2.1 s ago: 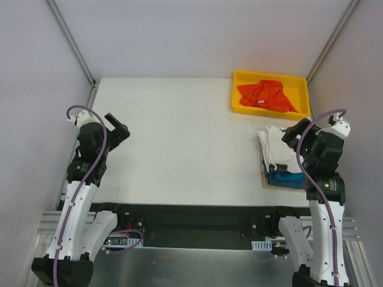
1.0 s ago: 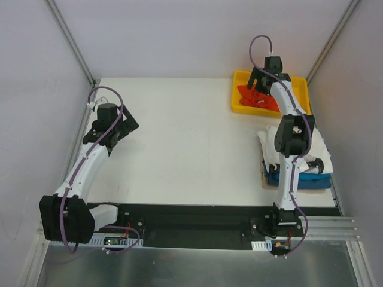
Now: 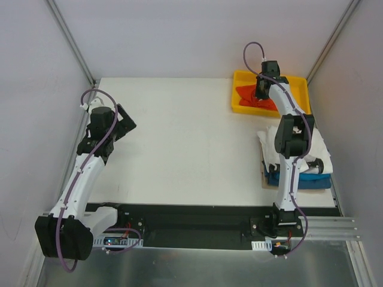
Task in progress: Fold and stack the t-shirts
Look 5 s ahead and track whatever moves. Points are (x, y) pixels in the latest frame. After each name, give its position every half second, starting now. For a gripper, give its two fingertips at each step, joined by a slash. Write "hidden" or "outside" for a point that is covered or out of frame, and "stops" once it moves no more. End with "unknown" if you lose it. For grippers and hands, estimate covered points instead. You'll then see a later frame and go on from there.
orange t-shirt: (264, 97) (259, 92) (213, 107) (216, 153) (223, 143) (216, 145) (216, 145) (216, 143) (210, 137) (195, 136) (195, 136)
robot's left gripper: (113, 132)/(131, 120) (112, 135)/(130, 124) (119, 139)/(136, 128) (121, 144)/(137, 133) (128, 149)/(144, 138) (163, 175)/(181, 171) (189, 194)/(202, 195) (202, 194)/(204, 194) (163, 168)/(163, 168) (142, 162)/(142, 162) (142, 162)/(142, 162)
robot's right gripper: (260, 97)/(260, 97) (255, 54)/(255, 54) (227, 40)/(227, 40) (237, 80)/(237, 80) (209, 85)/(209, 85) (193, 98)/(211, 98) (241, 100)/(262, 106) (258, 117)/(280, 125) (245, 129)/(267, 131) (223, 155)/(242, 155) (224, 156)/(238, 155)

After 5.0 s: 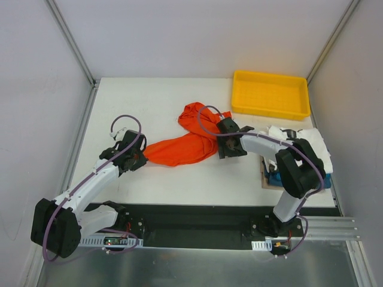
orange t-shirt: (195, 136) (197, 136) (202, 136) (206, 157) (180, 153) (190, 168) stops
robot's left gripper: (142, 162)/(142, 162) (141, 157)/(141, 157) (122, 124)/(123, 123) (77, 122)/(77, 122) (98, 84)/(101, 82) (108, 116)/(128, 106) (127, 163)/(144, 151) (129, 167)/(146, 156) (127, 168)/(143, 156) (127, 167)/(143, 155) (129, 162)/(145, 150)
robot's right gripper: (224, 156)/(238, 155) (232, 146)/(232, 146) (271, 102)/(271, 102) (311, 111)/(311, 111) (238, 79)/(238, 79) (210, 133)/(227, 125) (212, 139)/(231, 136) (208, 120)/(223, 115) (219, 122)/(220, 121) (215, 95)/(230, 87) (215, 115)/(234, 110)

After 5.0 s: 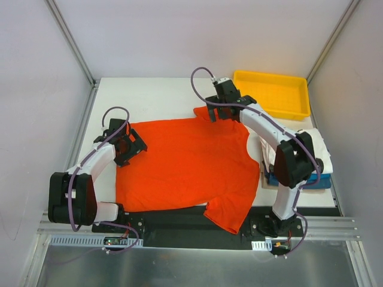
orange t-shirt: (190, 166) (189, 167) (189, 169) (189, 170) (186, 166) (182, 147) stops
robot's left gripper: (129, 162)/(145, 149) (133, 161)/(149, 149) (132, 160)/(148, 149) (130, 161)/(147, 149) (130, 154)/(146, 143) (126, 135)/(141, 124) (118, 144)/(134, 131) (108, 182)/(118, 164) (109, 183)/(113, 174) (109, 180)/(111, 175) (111, 175)/(112, 174)
robot's right gripper: (214, 117)/(233, 112) (208, 150)/(226, 149) (210, 174)/(228, 172) (208, 139)/(227, 139) (210, 137)/(228, 138) (207, 113)/(224, 115) (208, 115)/(225, 114) (227, 140)/(246, 139) (230, 145)/(250, 145) (230, 144)/(249, 145) (224, 154)/(243, 152)

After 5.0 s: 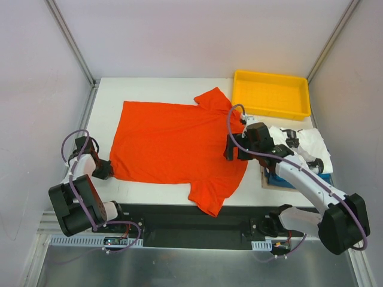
robot's left gripper: (111, 175)/(112, 174) (111, 174)/(111, 174) (111, 174)/(111, 174) (111, 174)/(111, 173) (109, 176)/(109, 175) (111, 175)/(111, 174) (116, 155)/(116, 155) (116, 148)/(116, 147) (111, 152)/(120, 134) (116, 144)/(128, 127) (126, 150)/(139, 135)
robot's right gripper: (224, 154)/(243, 152) (201, 207)/(210, 194) (209, 215)/(214, 207) (214, 208)/(214, 208) (213, 219)/(213, 219) (221, 198)/(221, 198) (224, 163)/(224, 163) (231, 143)/(231, 143) (220, 133)/(232, 126) (212, 148)/(229, 144) (194, 146)/(211, 145)

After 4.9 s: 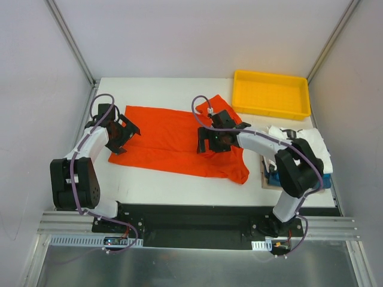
robot's left gripper: (126, 149)/(139, 134) (125, 149)/(139, 134) (125, 149)/(139, 134) (125, 152)/(139, 138) (125, 152)/(139, 138) (125, 152)/(139, 138) (124, 152)/(139, 138) (126, 153)/(140, 139) (118, 155)/(131, 140) (116, 158)/(128, 142) (115, 151)/(127, 135)
robot's right gripper: (198, 151)/(215, 151) (187, 132)/(204, 132) (197, 146)/(216, 146) (199, 143)/(207, 144) (205, 142)/(205, 142) (190, 134)/(193, 134) (201, 149)/(222, 148) (230, 175)/(248, 178) (232, 174)/(246, 178) (241, 177)/(259, 180) (216, 160)/(236, 160)

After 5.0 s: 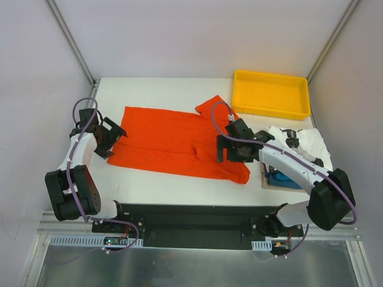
orange t-shirt: (183, 143) (183, 143) (182, 149) (182, 157) (181, 160) (181, 160) (181, 160) (181, 160) (181, 160) (181, 162) (181, 166)
robot's left gripper: (114, 152)/(126, 136) (124, 154)/(136, 139) (119, 168)/(132, 152) (115, 180)/(126, 162) (105, 144)/(117, 125) (108, 125)/(116, 115) (113, 129)/(119, 123) (117, 127)/(118, 126) (120, 128)/(121, 127) (120, 134)/(120, 134) (114, 143)/(114, 143)
robot's right gripper: (219, 160)/(239, 161) (206, 162)/(225, 162) (207, 177)/(226, 174) (209, 182)/(228, 178) (210, 132)/(230, 131) (205, 106)/(222, 106) (202, 107)/(218, 107) (204, 107)/(212, 107) (208, 111)/(208, 111) (209, 123)/(209, 123) (217, 139)/(217, 139)

